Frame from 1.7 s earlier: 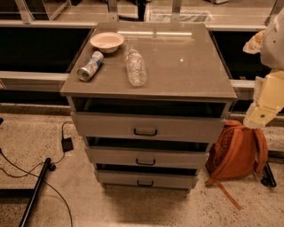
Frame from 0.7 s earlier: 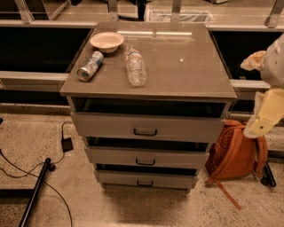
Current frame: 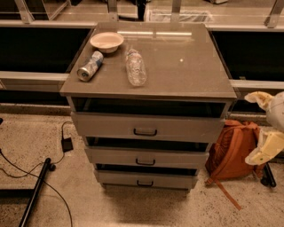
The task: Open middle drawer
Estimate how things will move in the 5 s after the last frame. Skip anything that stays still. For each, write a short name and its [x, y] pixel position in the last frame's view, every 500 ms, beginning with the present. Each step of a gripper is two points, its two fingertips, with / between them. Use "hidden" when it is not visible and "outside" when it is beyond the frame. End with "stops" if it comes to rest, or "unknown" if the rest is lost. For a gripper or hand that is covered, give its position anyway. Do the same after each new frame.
white robot gripper with yellow fingers: [245, 98]/[247, 161] [242, 100]/[245, 162] [234, 116]/[237, 175] [227, 129]/[229, 186] [215, 132]/[217, 186] [198, 140]/[204, 190] [191, 147]/[198, 192] [189, 150]/[193, 193] [188, 150]/[189, 192] [188, 150]/[187, 190] [186, 149]/[185, 187]

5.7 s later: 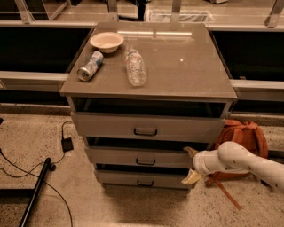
gray drawer with black handle: [146, 155] [146, 155] [146, 155] [146, 155] [146, 155] [146, 156] [146, 157] [146, 158] [146, 160] [146, 163] [146, 166]
white robot gripper with yellow fingers: [184, 149]/[182, 182] [184, 149]/[183, 185] [185, 145]/[183, 187] [185, 146]/[183, 187] [185, 147]/[182, 188] [183, 150]/[181, 182] [183, 152]/[180, 181] [182, 154]/[181, 181] [183, 160]/[182, 186] [183, 167]/[184, 192] [184, 172]/[185, 200]

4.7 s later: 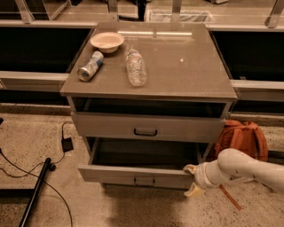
gray drawer with black handle: [146, 164] [145, 168] [145, 173] [145, 173] [145, 173] [145, 173] [145, 173] [145, 173] [145, 175] [144, 179] [144, 181]
white robot gripper with yellow fingers: [184, 169]/[185, 194] [183, 175]/[185, 201] [181, 186]/[184, 205] [181, 181]/[183, 199] [181, 176]/[183, 193] [180, 173]/[182, 186] [177, 176]/[177, 179] [175, 180]/[176, 183] [174, 185]/[174, 188] [173, 192]/[173, 196] [172, 196]/[173, 200]

